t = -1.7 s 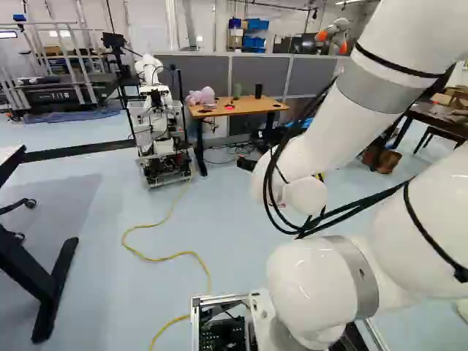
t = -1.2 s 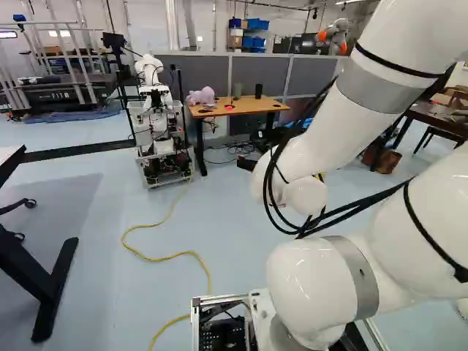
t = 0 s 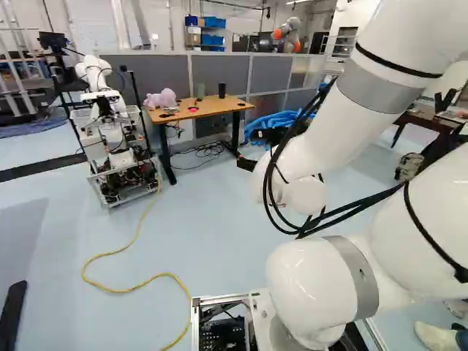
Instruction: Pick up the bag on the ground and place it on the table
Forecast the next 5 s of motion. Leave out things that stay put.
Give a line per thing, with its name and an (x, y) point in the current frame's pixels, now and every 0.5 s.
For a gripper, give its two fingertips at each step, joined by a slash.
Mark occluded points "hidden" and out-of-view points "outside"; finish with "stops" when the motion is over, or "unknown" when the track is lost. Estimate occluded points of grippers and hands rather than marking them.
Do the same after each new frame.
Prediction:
brown tote bag with yellow print: hidden hidden (252, 173) (251, 178) (250, 185) (248, 194) (246, 204) (244, 216) (244, 228) (242, 240) (241, 252)

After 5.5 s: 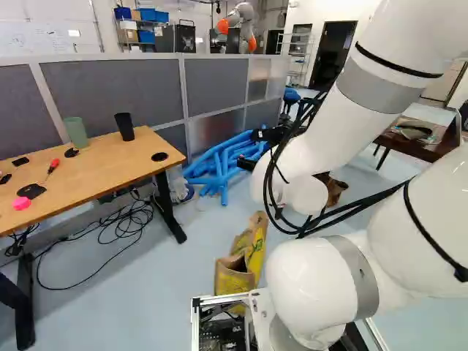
robot's right gripper: (242, 157)/(274, 156) (242, 157)/(274, 156) (241, 160)/(271, 159) (239, 167)/(267, 165) (235, 176)/(263, 174) (232, 182)/(259, 180) (232, 189)/(258, 188) (231, 195)/(257, 196) (233, 203)/(258, 204) (234, 209)/(260, 211) (236, 214)/(260, 218)

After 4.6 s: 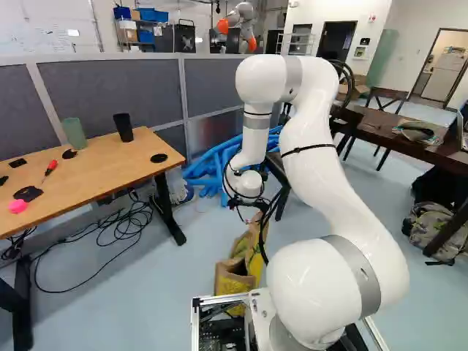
robot's right gripper: (235, 210)/(260, 213) (236, 215)/(261, 219) (237, 220)/(261, 225) (238, 224)/(261, 232) (239, 228)/(261, 238) (237, 238)/(259, 248) (235, 247)/(257, 257) (234, 250)/(256, 260) (238, 253)/(252, 259) (245, 257)/(245, 257) (245, 257)/(245, 257)

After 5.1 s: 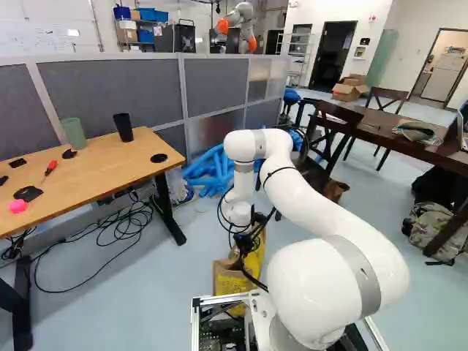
brown tote bag with yellow print: (239, 265) (239, 265) (238, 263) (238, 261) (238, 259) (238, 257) (239, 256) (239, 255) (240, 253) (241, 251) (242, 248)
robot's right gripper: (245, 257)/(245, 257) (245, 256)/(246, 257) (245, 253)/(246, 253) (246, 249)/(247, 249) (246, 245)/(247, 245) (246, 240)/(247, 241) (246, 236)/(247, 236) (246, 233)/(247, 233) (245, 231)/(247, 231) (245, 227)/(246, 227) (246, 222)/(247, 223)

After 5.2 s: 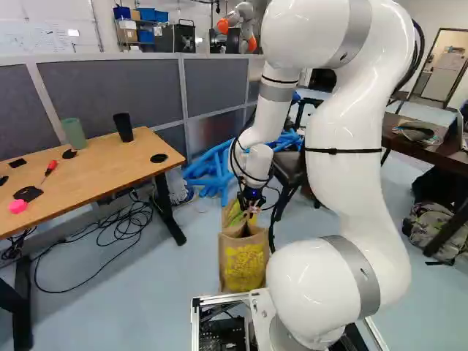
brown tote bag with yellow print: (243, 247) (245, 241) (246, 234) (247, 224) (246, 210) (246, 201) (246, 195) (246, 188) (247, 182) (247, 176) (247, 168)
robot's right gripper: (246, 220)/(247, 220) (246, 214)/(247, 214) (247, 208)/(248, 208) (247, 201)/(249, 201) (246, 190)/(248, 190) (246, 182)/(247, 182) (246, 176)/(247, 176) (246, 169)/(247, 169) (246, 161)/(247, 161) (246, 154)/(247, 154) (246, 146)/(247, 146)

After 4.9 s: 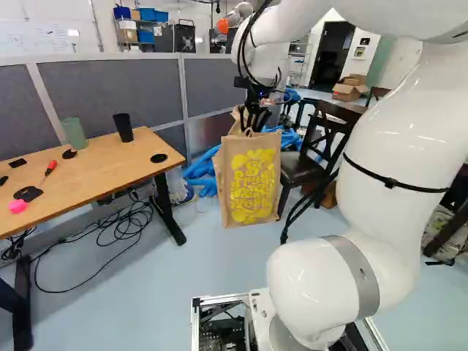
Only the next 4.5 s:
brown tote bag with yellow print: (247, 170) (248, 160) (247, 151) (247, 142) (245, 133) (243, 123) (240, 113) (239, 108) stops
robot's right gripper: (246, 147)/(247, 148) (246, 138)/(247, 138) (245, 128)/(246, 128) (243, 117)/(245, 118) (240, 109)/(242, 109) (237, 99)/(238, 99) (233, 88)/(235, 89) (232, 83)/(233, 84) stops

